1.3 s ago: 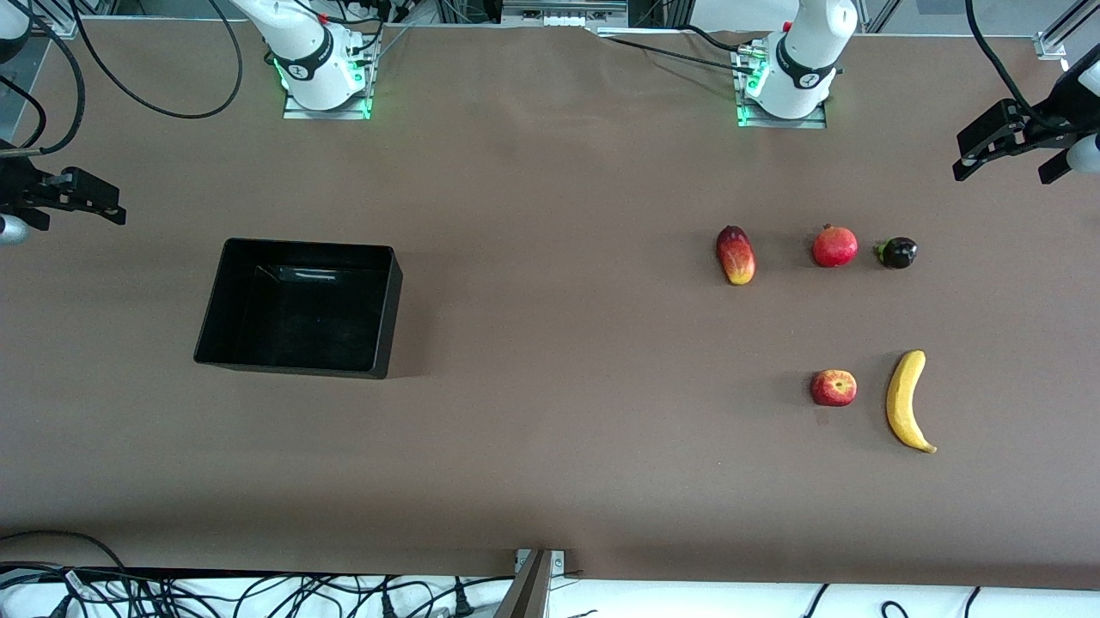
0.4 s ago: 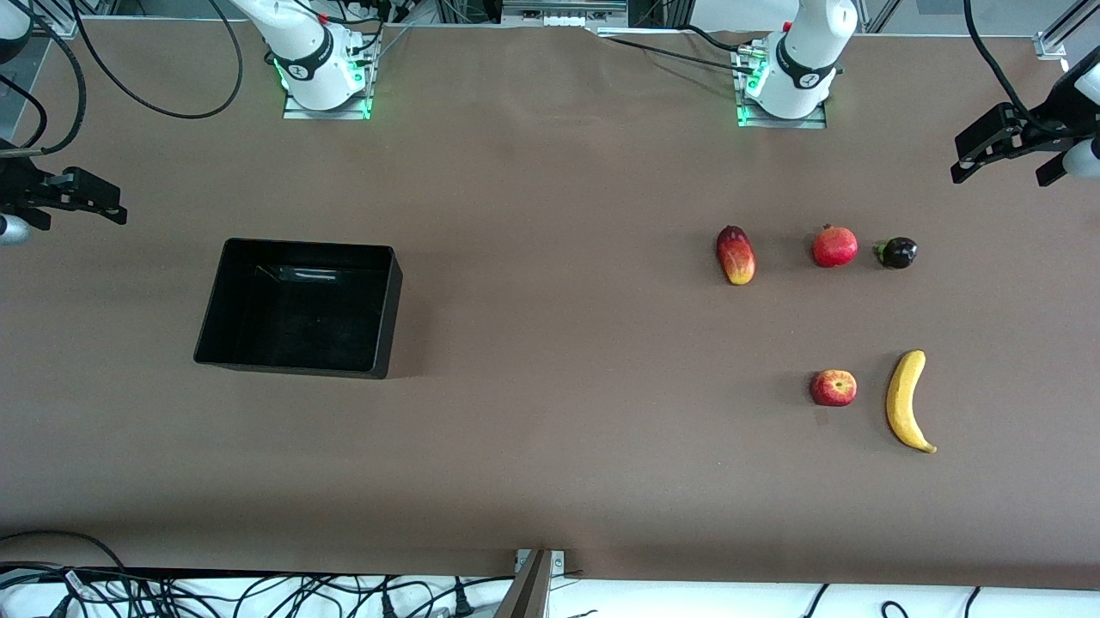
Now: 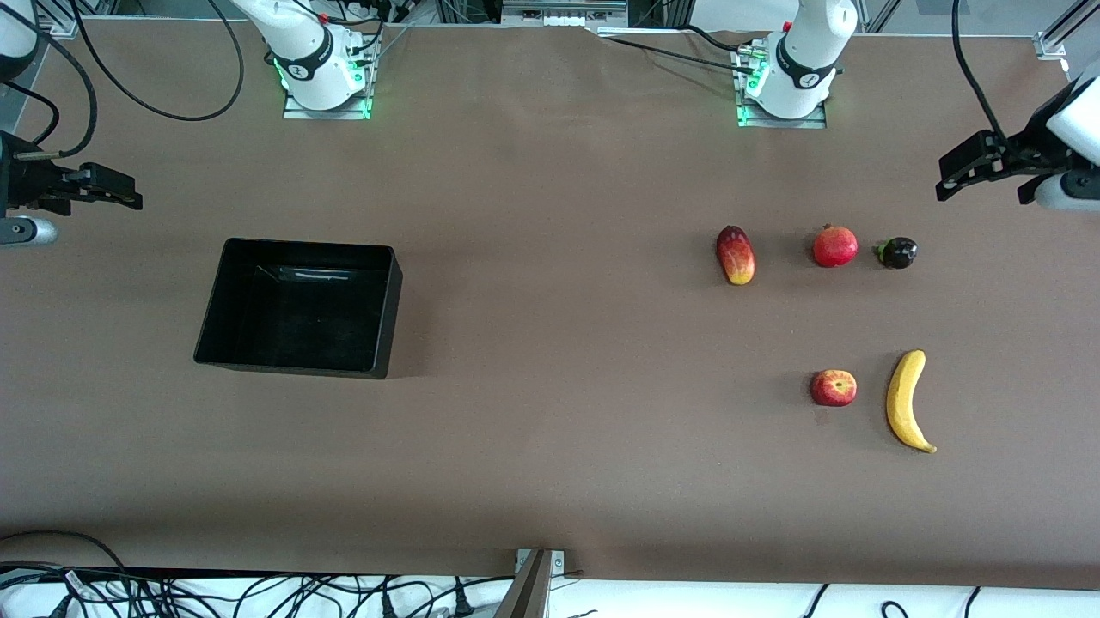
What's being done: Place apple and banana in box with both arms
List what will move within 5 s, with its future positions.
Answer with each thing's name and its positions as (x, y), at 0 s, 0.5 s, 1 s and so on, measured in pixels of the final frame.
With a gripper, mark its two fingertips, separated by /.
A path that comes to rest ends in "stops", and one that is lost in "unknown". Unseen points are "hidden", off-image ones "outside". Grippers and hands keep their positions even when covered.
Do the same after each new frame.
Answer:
black box: (299, 307) (299, 307) (299, 307) (299, 307) (324, 312) (348, 317) (471, 312) (589, 307) (643, 306) stops
red-yellow apple: (834, 388) (834, 388) (834, 388) (834, 388) (834, 388) (834, 388) (839, 383) (817, 362) (752, 323) (684, 291) hidden
robot's left gripper: (939, 196)/(1014, 199) (910, 273)/(975, 274) (882, 345)/(939, 344) (845, 392)/(897, 393) (819, 402)/(867, 403) (806, 393)/(850, 394) (811, 392)/(843, 393) (818, 364)/(854, 364) (727, 333)/(763, 327) (667, 299)/(702, 297) (614, 292)/(646, 291)
robot's right gripper: (72, 208)/(137, 203) (110, 246)/(166, 244) (161, 283)/(210, 285) (203, 283)/(224, 284) (212, 287)/(214, 288) (238, 278)/(241, 278) (399, 272)/(403, 273) (520, 285)/(523, 285) (549, 285)/(561, 286) (436, 300)/(486, 299) (258, 316)/(315, 308)

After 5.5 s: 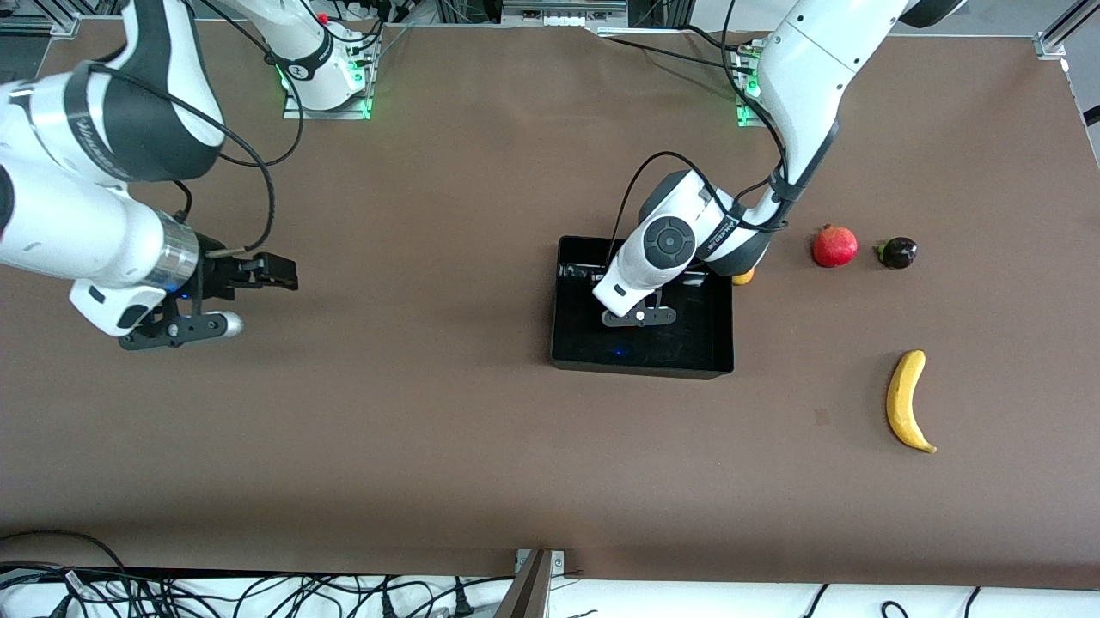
yellow banana: (906, 402) (906, 402) (906, 402) (906, 402) (906, 402) (906, 402) (906, 402) (908, 403) (916, 405) (849, 352) (744, 305)
robot's left gripper: (601, 287)/(631, 286) (600, 288)/(630, 286) (595, 291)/(637, 287) (657, 304)/(704, 296) (786, 342)/(837, 344) (886, 370)/(937, 383) (882, 385)/(931, 402) (893, 387)/(931, 401) (897, 391)/(914, 397) (828, 349)/(847, 352) (720, 300)/(738, 302)
robot's right gripper: (232, 290)/(290, 282) (140, 267)/(204, 265) (80, 239)/(148, 239) (53, 217)/(123, 219) stops

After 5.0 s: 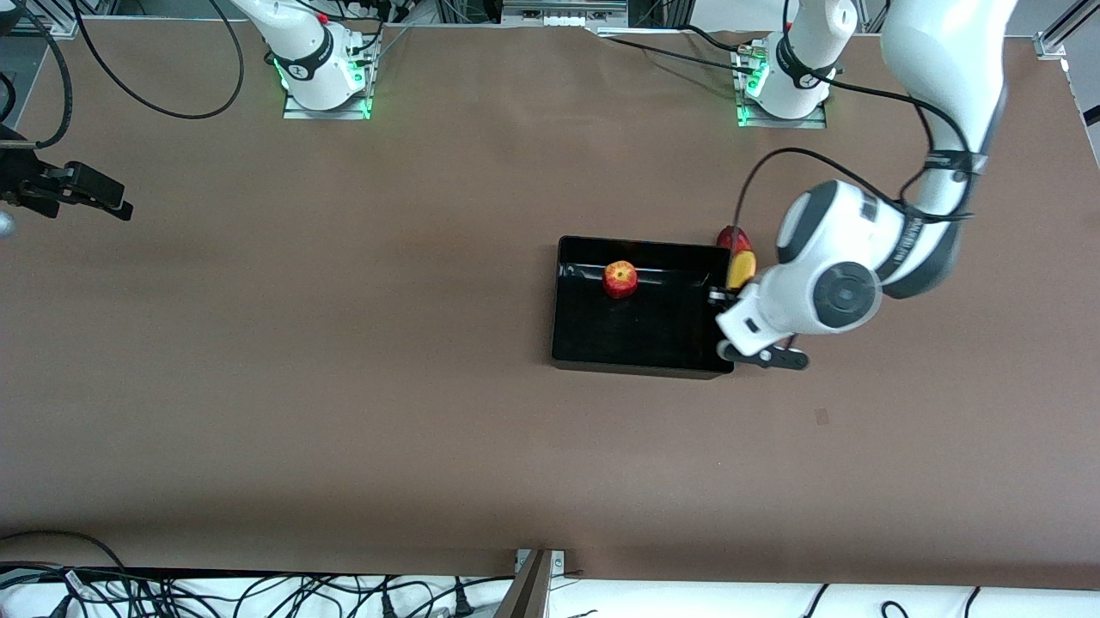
yellow banana: (742, 304) (704, 285) (685, 284) (676, 297) (673, 306) (672, 314) stops
robot's left gripper: (718, 299)/(737, 302) (674, 272)/(692, 275) (662, 279)/(679, 281) (651, 293)/(667, 295) (650, 303)/(666, 305) (651, 312)/(667, 313) (646, 310)/(684, 312) (724, 287)/(779, 279) (945, 242)/(1014, 227) (980, 224)/(1051, 212) (974, 220)/(1047, 214)

